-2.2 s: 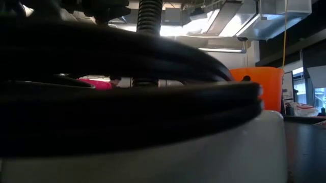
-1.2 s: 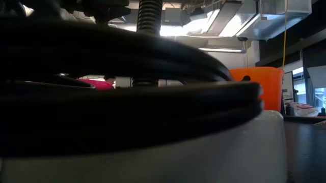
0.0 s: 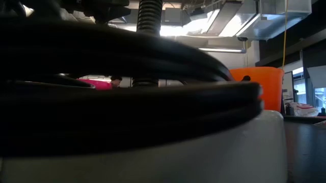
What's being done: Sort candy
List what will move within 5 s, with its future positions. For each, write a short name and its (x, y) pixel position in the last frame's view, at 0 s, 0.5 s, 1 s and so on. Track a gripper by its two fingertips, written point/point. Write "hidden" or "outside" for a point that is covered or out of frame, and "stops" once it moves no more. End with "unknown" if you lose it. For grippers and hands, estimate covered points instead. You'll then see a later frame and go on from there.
red wrapped candy: hidden hidden hidden hidden hidden (298, 17) (277, 12) (253, 9) (249, 13) stops
left gripper: (130, 3)/(131, 11) (130, 3)/(131, 11) (130, 3)/(131, 11) (130, 3)/(132, 11) (130, 2)/(132, 10) (130, 1)/(132, 9) (130, 1)/(132, 9) (130, 2)/(132, 10) (131, 3)/(132, 11) (132, 6)/(133, 15) (134, 10)/(134, 19)
right gripper: outside outside outside outside outside (298, 10)/(304, 18) (280, 5)/(284, 13) (257, 3)/(261, 10) (253, 5)/(257, 13) stops

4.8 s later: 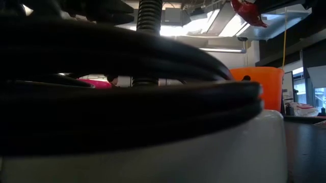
red wrapped candy: (248, 12) (244, 15) (247, 17) (227, 20) (239, 22) (245, 49) hidden hidden hidden hidden hidden
right gripper: (252, 5)/(256, 13) (249, 9)/(253, 16) (251, 10)/(256, 17) (230, 13)/(235, 19) (241, 16)/(245, 21) (247, 45)/(250, 49) (251, 48)/(255, 53) (264, 30)/(264, 39) (292, 11)/(292, 18) outside outside

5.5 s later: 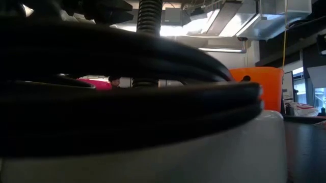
red and white wrapped candy: hidden hidden hidden hidden hidden hidden hidden hidden hidden (198, 3) (189, 5)
left gripper: (133, 7)/(133, 17) (133, 8)/(134, 17) (133, 8)/(134, 17) (133, 8)/(134, 17) (133, 8)/(134, 17) (133, 8)/(134, 17) (133, 8)/(133, 17) (128, 10)/(127, 16) (122, 12)/(119, 15) (118, 13)/(114, 15) outside
right gripper: outside outside outside outside outside outside outside outside outside (200, 2)/(203, 6) (188, 7)/(190, 13)

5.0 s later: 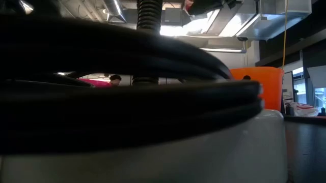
red and white wrapped candy: (189, 5) (181, 4) (177, 4) (175, 5) hidden hidden hidden hidden hidden hidden hidden
left gripper: outside (148, 3)/(145, 7) (157, 3)/(155, 8) (167, 3)/(166, 10) (147, 8)/(146, 14) (109, 25)/(105, 29) (96, 39)/(89, 41) (95, 34)/(88, 36) outside outside outside
right gripper: (188, 7)/(190, 13) (180, 6)/(182, 13) (176, 6)/(178, 13) (174, 6)/(175, 13) outside outside outside outside outside outside outside

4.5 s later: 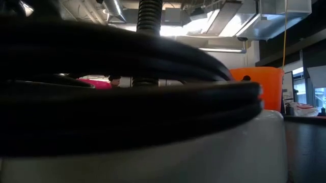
white and blue wrapped candy: hidden hidden hidden hidden hidden hidden hidden hidden (292, 9) (228, 2) (195, 5)
right gripper: outside outside outside outside outside outside outside outside (297, 0)/(303, 5) outside (197, 0)/(201, 2)

